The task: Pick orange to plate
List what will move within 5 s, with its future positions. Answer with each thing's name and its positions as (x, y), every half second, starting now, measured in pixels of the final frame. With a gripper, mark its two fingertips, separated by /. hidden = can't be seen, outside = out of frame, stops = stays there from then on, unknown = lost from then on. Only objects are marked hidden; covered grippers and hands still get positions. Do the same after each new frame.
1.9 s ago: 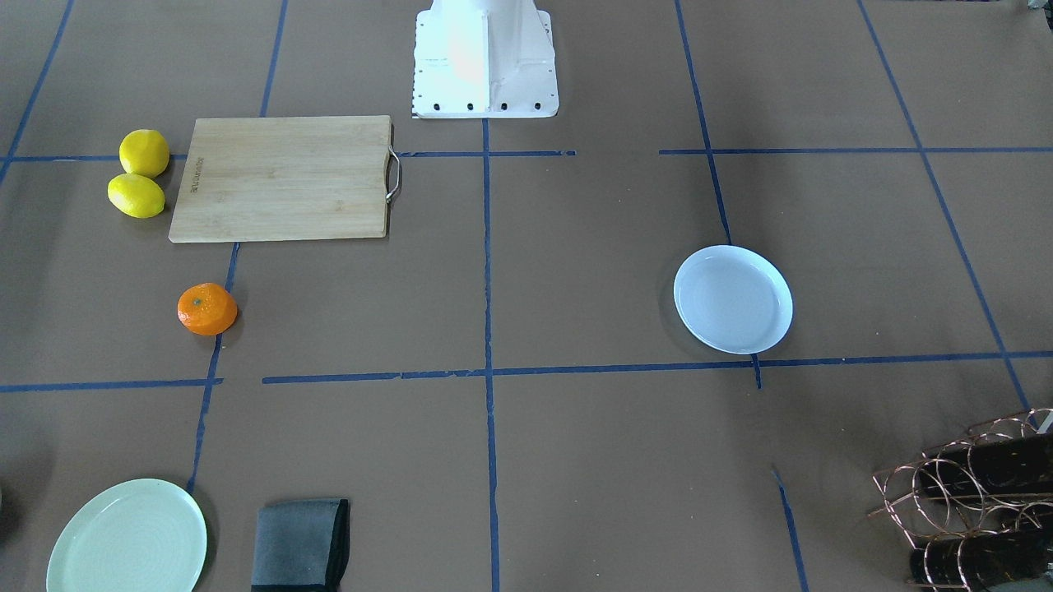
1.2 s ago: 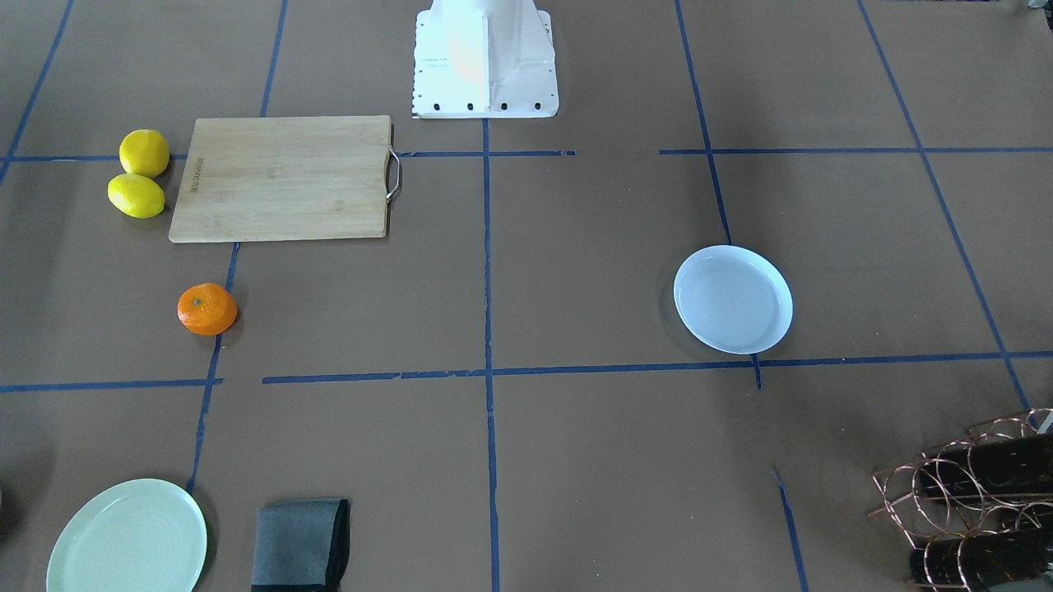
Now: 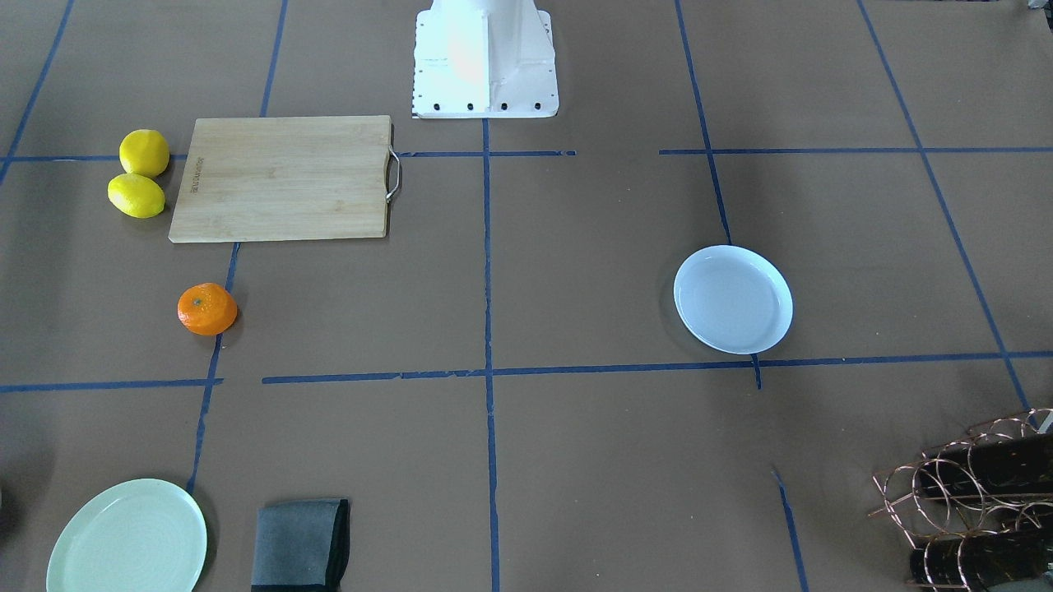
pale blue plate: (732, 299) (732, 299) (732, 299) (732, 299) (732, 299) (723, 299) (673, 304) (588, 311) (504, 319) (489, 321) (489, 322)
robot's left gripper: outside (1051, 247)/(986, 224) (924, 272)/(868, 262) (828, 291)/(779, 288) (794, 304)/(762, 304) (777, 305)/(773, 305) (742, 304)/(741, 304) (617, 324)/(616, 323) (546, 319)/(544, 319) (551, 317)/(540, 317) (650, 291)/(591, 283)

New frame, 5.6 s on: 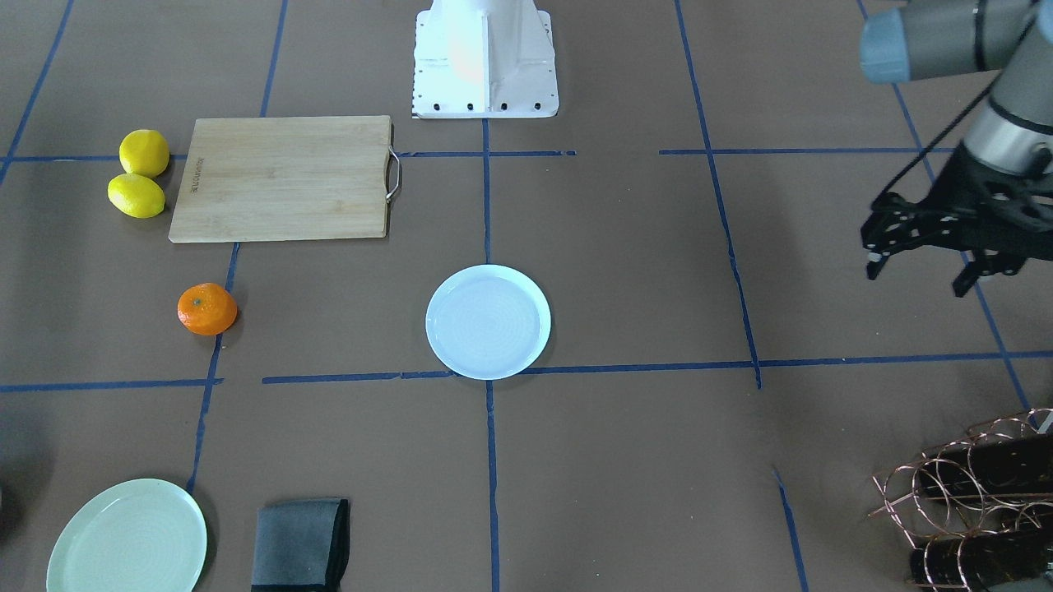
orange: (207, 309) (207, 309) (207, 309) (207, 309) (207, 309) (207, 309) (210, 309) (220, 309) (243, 310) (400, 317) (445, 313)
robot's left gripper: (945, 292)/(865, 275) outside outside stops
robot's right gripper: outside outside outside (115, 292)/(38, 316) (206, 305)/(136, 323) (227, 313)/(162, 330) (234, 312)/(171, 328) (238, 313)/(177, 328) (265, 313)/(216, 327) (424, 324)/(374, 331) (503, 325)/(456, 327)

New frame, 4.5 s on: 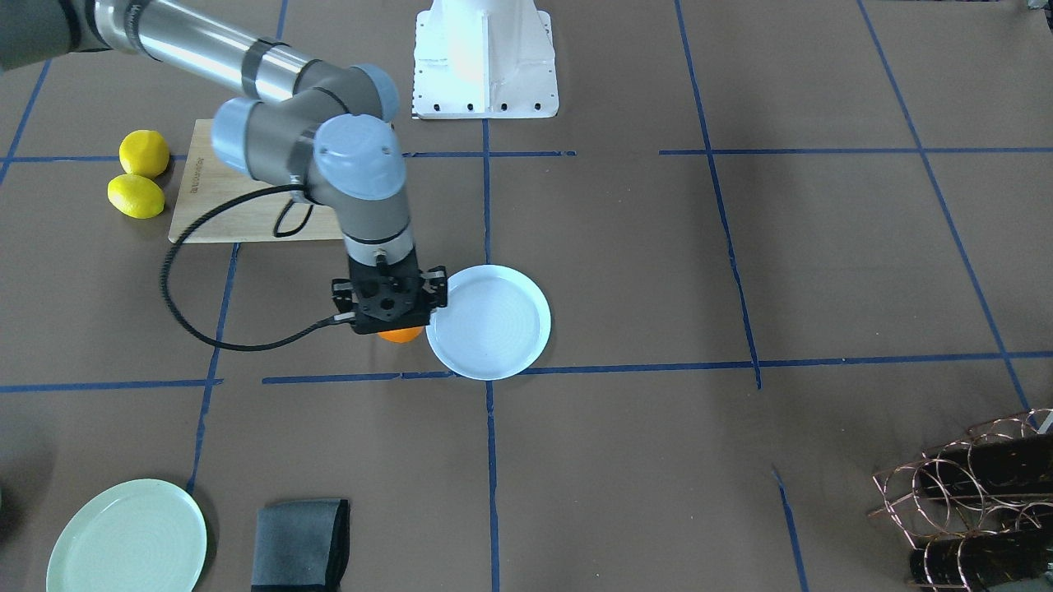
orange: (400, 317) (445, 313) (487, 309) stops
robot's right gripper: (424, 324)/(374, 331) (503, 325)/(456, 327) (510, 321)/(463, 322) (522, 318)/(463, 319) (444, 321)/(372, 332) (150, 291)/(56, 324) outside outside outside outside outside

